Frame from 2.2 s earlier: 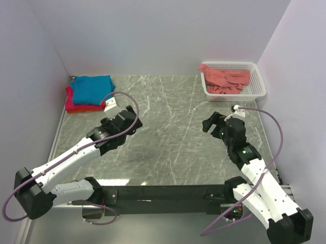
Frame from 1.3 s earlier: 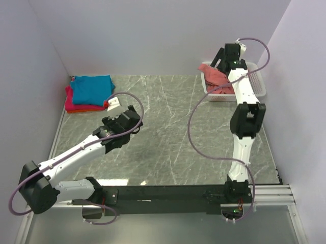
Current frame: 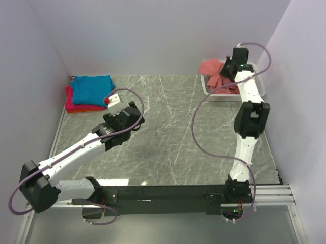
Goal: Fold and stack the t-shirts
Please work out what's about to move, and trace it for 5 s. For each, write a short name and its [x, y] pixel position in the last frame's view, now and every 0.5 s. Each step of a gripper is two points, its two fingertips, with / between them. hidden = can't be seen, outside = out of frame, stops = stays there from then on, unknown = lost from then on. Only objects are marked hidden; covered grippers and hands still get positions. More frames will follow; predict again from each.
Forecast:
salmon red t-shirt: [221, 77] [199, 57] [182, 86] [177, 115] [172, 138] [172, 138] [172, 138] [172, 138] [171, 137] [167, 124] [162, 107]
robot's left gripper: [121, 122]/[138, 114] [116, 124]/[132, 115] [110, 130]/[125, 120] [111, 133]/[125, 123] [122, 126]/[131, 119] [128, 120]/[128, 120] [128, 122]/[128, 122] [127, 122]/[127, 122] [125, 122]/[125, 122] [107, 98]/[107, 98] [69, 68]/[69, 68]
robot's right gripper: [220, 74]/[220, 74] [200, 42]/[201, 42] [197, 105]/[209, 109] [185, 124]/[198, 125] [180, 131]/[191, 133] [180, 135]/[189, 138] [179, 134]/[187, 137] [182, 131]/[185, 132] [187, 128]/[187, 128] [213, 99]/[213, 99] [259, 75]/[259, 75]

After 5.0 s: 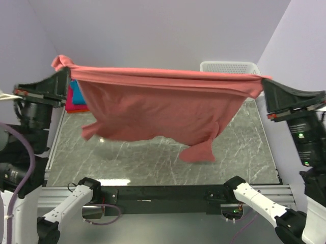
salmon red t-shirt: [162, 106] [159, 98] [157, 92] [156, 96] [159, 117] [160, 126] [162, 126] [169, 127] [173, 126] [175, 124] [175, 124]
robot's left gripper: [66, 65]/[66, 65] [96, 30]/[96, 30] [78, 21]/[78, 21] [114, 137]/[114, 137] [115, 152]/[127, 141] [119, 125]/[134, 116] [125, 140]/[139, 133] [161, 154]/[176, 152] [176, 140]/[192, 139] [114, 137]/[128, 126] [117, 141]/[126, 134]
robot's right gripper: [262, 73]/[262, 73] [229, 39]/[229, 39] [235, 26]/[235, 26] [212, 126]/[212, 126] [207, 138]/[220, 146] [182, 139]/[195, 143] [182, 143]/[196, 147] [184, 128]/[197, 132] [188, 115]/[201, 119] [168, 138]/[182, 136] [163, 167]/[176, 162]

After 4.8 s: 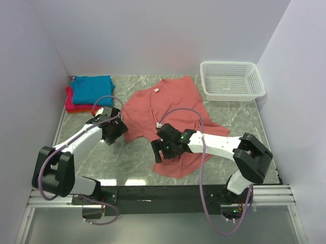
salmon red t-shirt: [174, 124] [177, 125] [181, 126] [184, 127] [185, 127] [185, 127] [184, 127] [184, 127] [183, 127] [170, 134] [169, 135]
robot's left gripper: [115, 141]/[126, 132] [126, 135]/[128, 133] [135, 133]/[135, 133] [141, 127]/[141, 127] [147, 124]/[147, 124] [137, 127]/[147, 124] [133, 131]/[139, 128] [136, 130]/[136, 130] [125, 131]/[125, 131] [99, 161]/[104, 159] [108, 129]/[124, 119]
robot's right gripper: [157, 161]/[170, 156] [175, 168]/[190, 166] [184, 166]/[199, 165] [190, 166]/[205, 165] [191, 165]/[206, 165] [191, 165]/[205, 164] [190, 165]/[205, 164] [190, 165]/[205, 164] [190, 165]/[205, 164] [184, 175]/[198, 172] [187, 154]/[203, 155]

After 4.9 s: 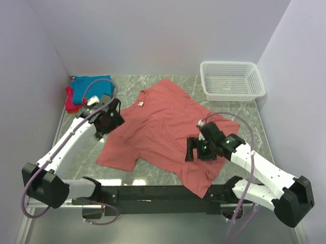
salmon red t-shirt: [169, 135] [169, 135] [166, 135] [153, 138] [153, 139] [154, 139] [152, 131] [151, 127] stops
robot's left gripper: [103, 136]/[119, 125] [136, 105]/[151, 100] [130, 114]/[144, 109] [108, 132]/[121, 124] [113, 112]/[128, 104] [121, 114]/[136, 110] [120, 107]/[133, 102] [122, 100]/[136, 95] [104, 126]/[119, 116] [104, 178]/[116, 164] [109, 177]/[116, 169]
robot's right gripper: [186, 160]/[201, 160] [200, 128]/[215, 134] [194, 126]/[209, 130] [170, 115]/[184, 113] [183, 117]/[199, 118] [188, 119]/[203, 120] [183, 107]/[197, 107] [183, 102]/[197, 101] [180, 96]/[195, 95] [184, 110]/[200, 112] [187, 116]/[203, 119]

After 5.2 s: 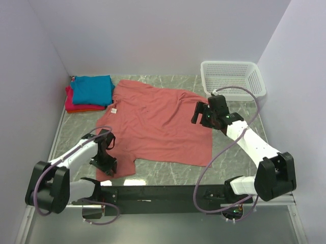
salmon red t-shirt: [152, 127] [152, 126] [152, 126] [153, 126] [155, 129] [159, 133] [159, 131] [159, 126] [160, 122] stops
robot's left gripper: [112, 176]/[115, 173] [112, 169]/[112, 169] [113, 165]/[113, 165] [113, 167]/[113, 167] [118, 173]/[118, 173] [119, 179]/[119, 179] [122, 160]/[122, 160] [122, 139]/[122, 139] [127, 122]/[127, 122] [127, 116]/[127, 116] [123, 107]/[136, 100]
robot's right gripper: [192, 120]/[208, 124] [197, 152]/[212, 157] [198, 165]/[211, 170] [207, 162]/[207, 162] [216, 161]/[216, 161] [217, 168]/[217, 168] [216, 162]/[216, 162] [215, 147]/[215, 147] [214, 139]/[214, 139] [213, 133]/[213, 133] [209, 121]/[220, 127]

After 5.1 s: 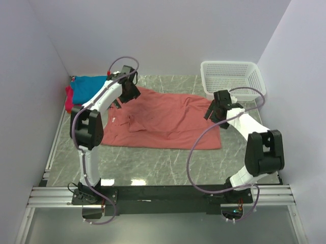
salmon red t-shirt: [160, 119] [160, 119] [160, 119] [160, 119] [160, 119] [160, 130] [159, 144] [158, 148] stops
robot's left gripper: [121, 108]/[135, 99] [128, 131]/[142, 123] [136, 119]/[149, 111] [138, 104]/[151, 96] [126, 120]/[140, 112] [120, 135]/[133, 125] [112, 167]/[125, 154] [109, 115]/[121, 102] [117, 114]/[126, 109] [120, 115]/[122, 113] [120, 114]/[120, 114]
robot's right gripper: [208, 119]/[220, 126] [195, 131]/[208, 136] [194, 133]/[207, 138] [195, 132]/[207, 138] [195, 132]/[208, 137] [197, 137]/[210, 144] [203, 154]/[216, 164] [206, 124]/[219, 132] [204, 127]/[219, 134] [203, 127]/[218, 133] [201, 105]/[214, 111]

